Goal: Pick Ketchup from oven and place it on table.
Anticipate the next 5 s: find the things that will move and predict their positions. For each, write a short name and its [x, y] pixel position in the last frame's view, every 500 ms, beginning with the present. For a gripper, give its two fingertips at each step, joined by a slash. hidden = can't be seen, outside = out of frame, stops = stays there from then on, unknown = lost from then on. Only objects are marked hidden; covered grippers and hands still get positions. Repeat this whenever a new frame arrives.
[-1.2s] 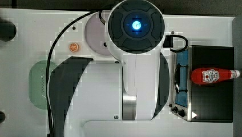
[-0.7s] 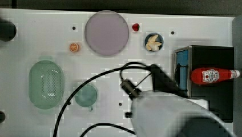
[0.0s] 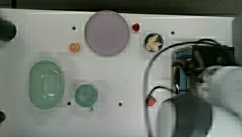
red ketchup bottle: hidden hidden [213, 76] hidden hidden hidden hidden [184, 36] [165, 48] [145, 61] [133, 70]
gripper: [191, 90]/[179, 66] [224, 96]/[219, 73] [224, 94]/[222, 73] [214, 87]/[214, 68] [208, 84]/[208, 69] [216, 81]/[215, 67] [217, 78]/[214, 62] [177, 64]/[167, 47] [137, 66]/[124, 55] [131, 79]/[121, 70] [133, 85]/[124, 77]

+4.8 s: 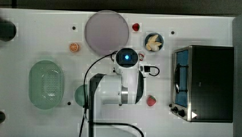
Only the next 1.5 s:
red ketchup bottle: [133, 68] [134, 73] hidden [134, 73]
gripper: [132, 84]/[123, 76] [135, 87]/[124, 77] [135, 85]/[124, 74] [154, 57]/[138, 38]

